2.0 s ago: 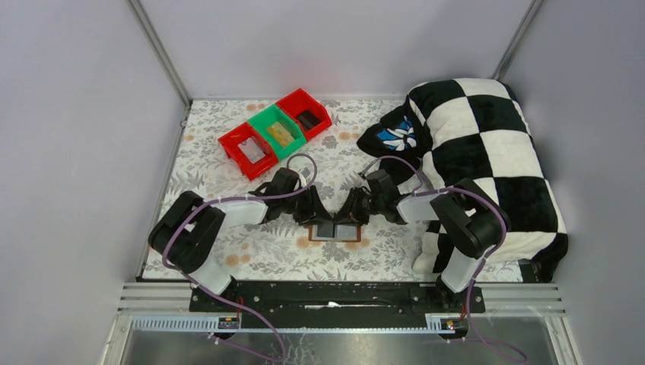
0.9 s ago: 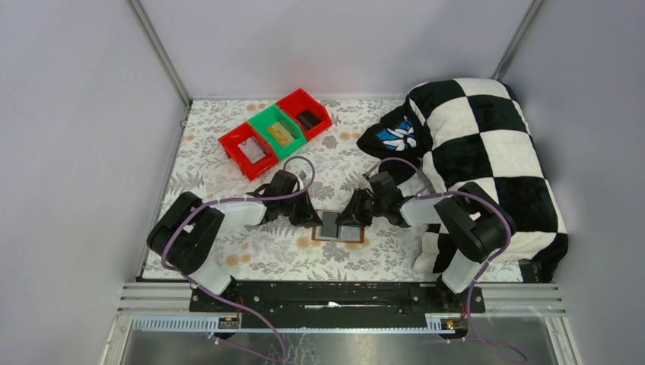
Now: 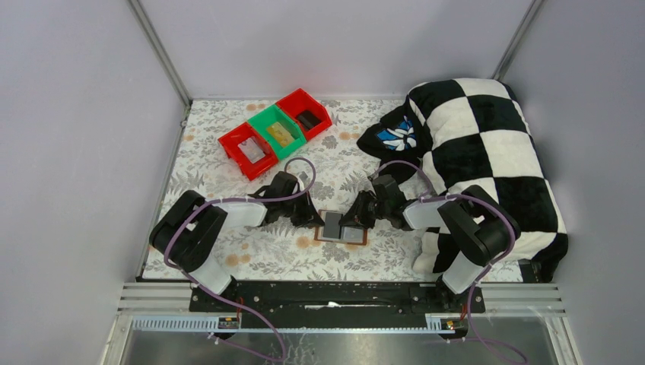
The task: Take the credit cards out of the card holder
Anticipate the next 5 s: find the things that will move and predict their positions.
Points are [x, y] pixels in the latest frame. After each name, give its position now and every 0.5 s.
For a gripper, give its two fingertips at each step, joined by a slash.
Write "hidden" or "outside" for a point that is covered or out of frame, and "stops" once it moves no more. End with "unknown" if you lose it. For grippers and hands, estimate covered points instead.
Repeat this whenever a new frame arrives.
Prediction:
robot's left gripper: [325, 224]/[325, 224] [325, 224]/[325, 224] [325, 225]/[325, 225] [321, 229]/[321, 229] [320, 231]/[320, 231] [321, 232]/[321, 232] [321, 232]/[321, 232] [327, 218]/[339, 215] [341, 229]/[352, 225] stops
robot's right gripper: [339, 222]/[342, 224] [342, 223]/[342, 223] [347, 223]/[347, 223] [346, 222]/[353, 225] [338, 221]/[345, 226] [337, 223]/[342, 227] [343, 228]/[343, 228] [361, 218]/[367, 221] stops

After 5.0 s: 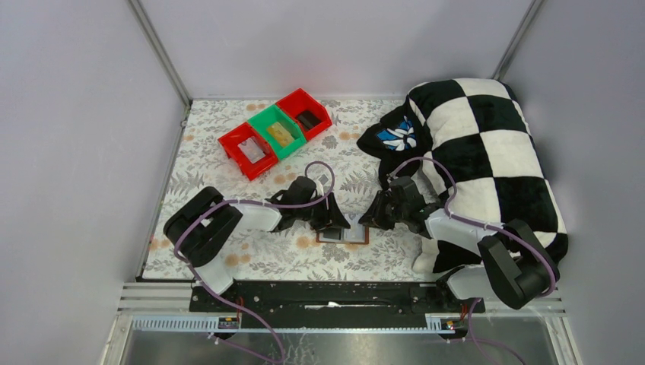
robot's left gripper: [341, 230]/[350, 226] [341, 230]/[350, 226] [341, 230]/[350, 226] [340, 230]/[347, 227] [340, 228]/[340, 228] [336, 224]/[341, 222] [337, 225]/[343, 223] [337, 225]/[341, 224] [339, 226]/[339, 226] stops

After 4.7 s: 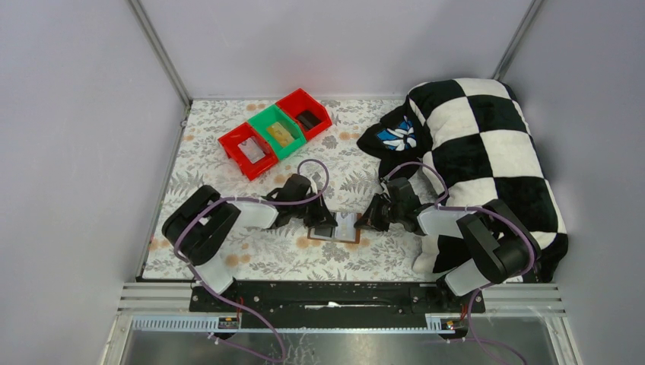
white credit card: [344, 226] [341, 224] [336, 223] [335, 223] [333, 223] [325, 221] [322, 220] [321, 217] [317, 203] [314, 190] [299, 171]
robot's left gripper: [338, 224]/[338, 224] [333, 220]/[333, 220] [327, 220]/[327, 220] [327, 220]/[327, 220] [325, 221]/[325, 221] [317, 219]/[317, 219] [315, 216]/[315, 216] [316, 217]/[316, 217] [319, 217]/[323, 216] [319, 217]/[319, 217] [298, 168]/[298, 168]
robot's right gripper: [355, 225]/[355, 225] [355, 226]/[355, 226] [354, 224]/[354, 224] [340, 218]/[340, 218] [340, 220]/[340, 220] [340, 220]/[340, 220] [340, 218]/[341, 219] [331, 218]/[333, 219] [329, 218]/[331, 219] [329, 219]/[331, 219] [327, 198]/[341, 201]

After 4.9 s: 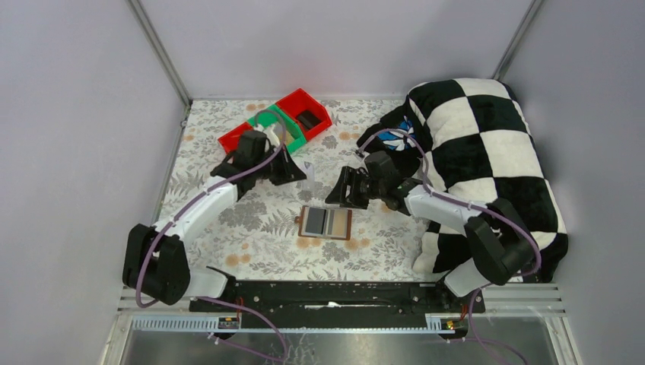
white credit card: [306, 174] [265, 155] [253, 151] stops
robot's left gripper: [306, 176]/[306, 176] [251, 144]/[251, 144] [248, 144]/[248, 144] [246, 144]/[252, 138] [258, 151]/[266, 146] [307, 213]/[315, 210] [320, 220]/[327, 218] [311, 212]/[319, 210] [301, 221]/[308, 218] stops
robot's right gripper: [326, 201]/[340, 204] [332, 202]/[348, 205] [335, 205]/[352, 208] [338, 206]/[355, 209] [337, 207]/[354, 210] [334, 210]/[346, 214] [334, 212]/[345, 217] [337, 218]/[348, 223] stops

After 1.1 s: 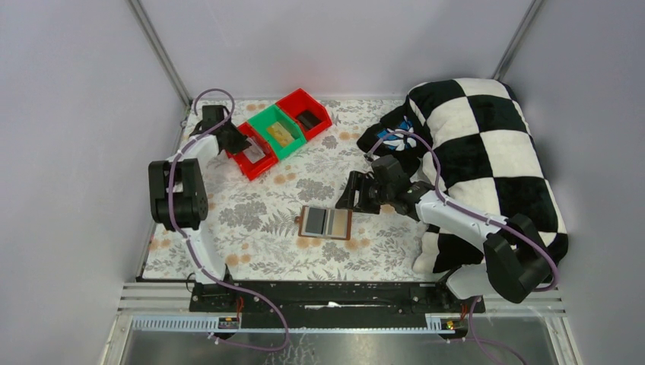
robot's left gripper: [249, 142]/[249, 142] [245, 145]/[251, 138] [276, 167]/[285, 164] [314, 215]/[321, 212] [318, 220]/[325, 217] [307, 211]/[314, 209] [301, 221]/[308, 218] stops
robot's right gripper: [336, 206]/[353, 208] [338, 206]/[355, 209] [337, 207]/[353, 211] [334, 211]/[346, 215] [335, 214]/[346, 219] stops

